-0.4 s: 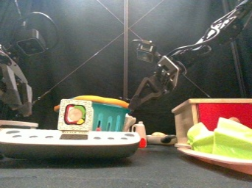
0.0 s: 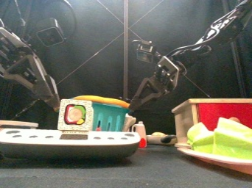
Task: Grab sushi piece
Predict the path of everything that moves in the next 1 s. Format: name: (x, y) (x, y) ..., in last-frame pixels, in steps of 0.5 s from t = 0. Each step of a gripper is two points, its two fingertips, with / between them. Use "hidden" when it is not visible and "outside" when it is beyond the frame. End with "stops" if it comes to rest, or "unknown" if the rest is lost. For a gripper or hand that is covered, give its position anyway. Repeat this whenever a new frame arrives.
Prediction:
left gripper: (56, 110)/(59, 108) (66, 111)/(74, 106) (65, 117)/(78, 109)

